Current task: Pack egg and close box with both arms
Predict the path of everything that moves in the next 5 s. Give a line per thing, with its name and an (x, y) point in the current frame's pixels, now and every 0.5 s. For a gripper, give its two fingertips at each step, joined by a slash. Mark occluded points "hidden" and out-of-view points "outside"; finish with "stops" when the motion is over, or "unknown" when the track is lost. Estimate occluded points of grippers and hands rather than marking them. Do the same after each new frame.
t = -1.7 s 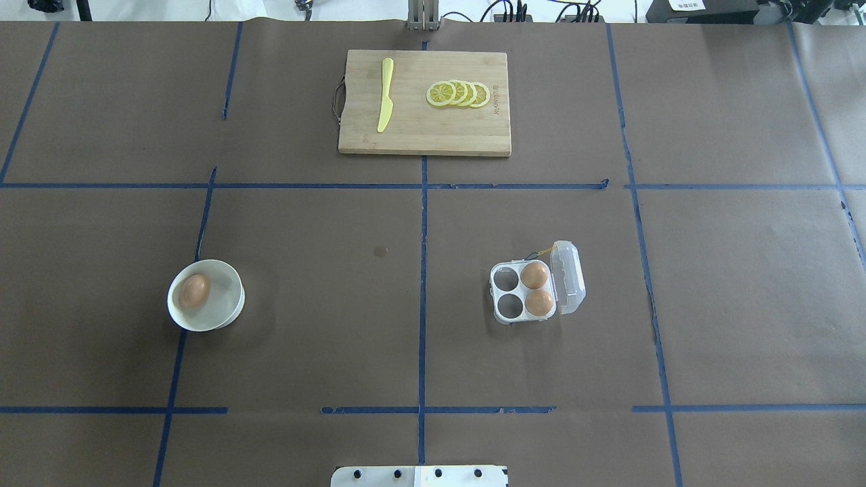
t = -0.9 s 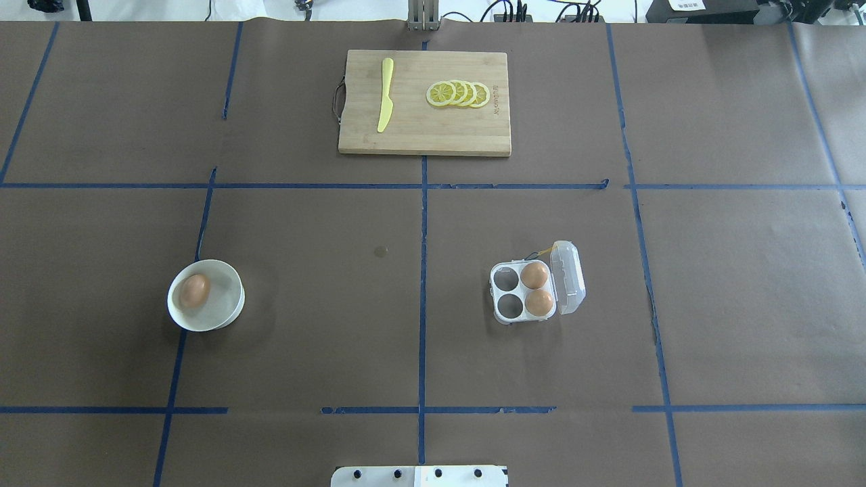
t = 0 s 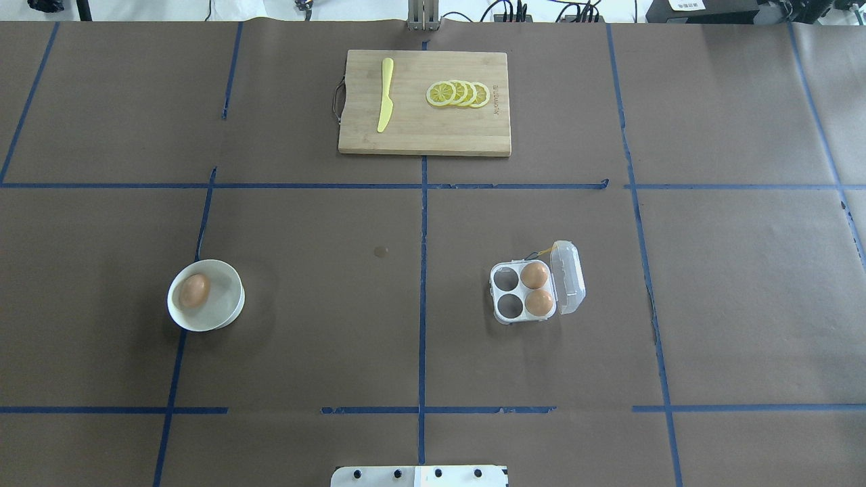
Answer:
robot's left gripper: outside outside (1, 143)/(24, 179) (95, 201)/(129, 225) (158, 253)/(195, 271) (171, 273)/(206, 289) (178, 274)/(212, 290) (184, 275)/(217, 291) (191, 280)/(223, 296) (193, 288)/(224, 303) (198, 293)/(225, 307)

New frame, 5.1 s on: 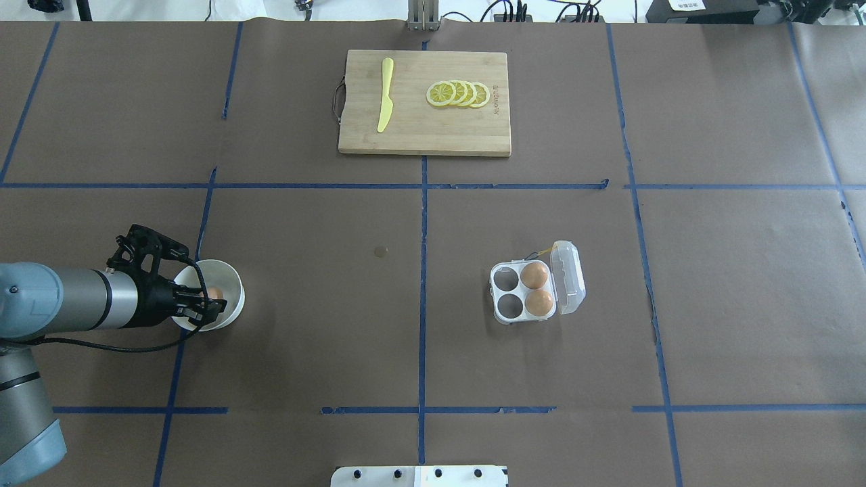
brown egg: (211, 298) (256, 264) (301, 230) (375, 228) (467, 273) (506, 288) (522, 291) (519, 289) (506, 298) (511, 306) hidden
robot's left gripper: (201, 294)/(224, 306) (212, 282)/(231, 294) (278, 228)/(294, 245) (378, 220)/(391, 243) (471, 267)/(484, 290) (512, 283)/(526, 306) (517, 280)/(531, 304) (517, 278)/(531, 301) (515, 276)/(532, 302) (513, 273)/(532, 305) (510, 264)/(534, 299)

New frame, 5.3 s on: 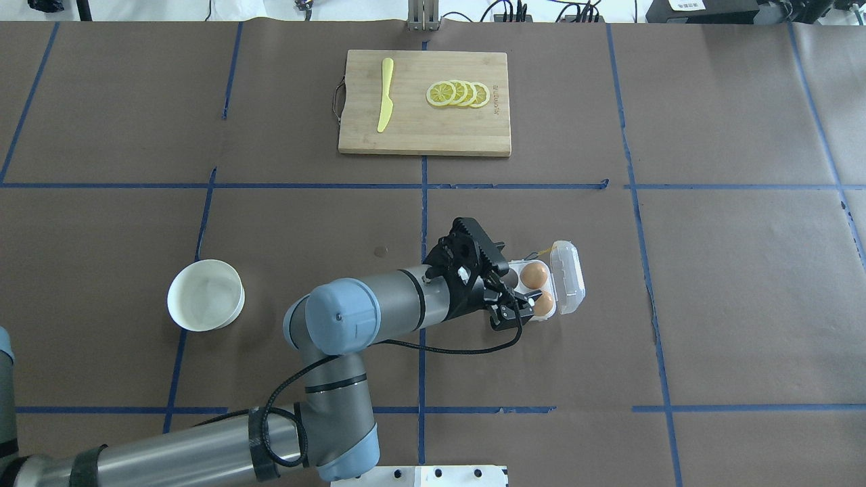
robot's left gripper: (501, 251)/(533, 294) (421, 209)/(455, 249) (258, 108)/(293, 154) (17, 42)/(58, 92) outside outside outside outside stops
robot's right gripper: outside outside outside outside outside outside (761, 259)/(775, 260) (645, 284)/(645, 284) (533, 280)/(533, 280) (524, 267)/(524, 267) (573, 236)/(573, 236)

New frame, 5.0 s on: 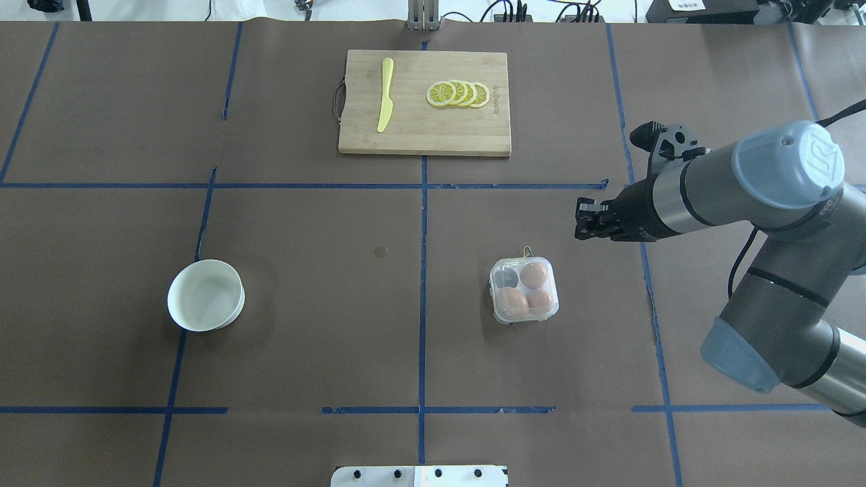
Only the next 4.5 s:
robot's right gripper: (573, 236)/(573, 236) (674, 210)/(675, 210) (807, 215)/(832, 211) outside outside outside stops

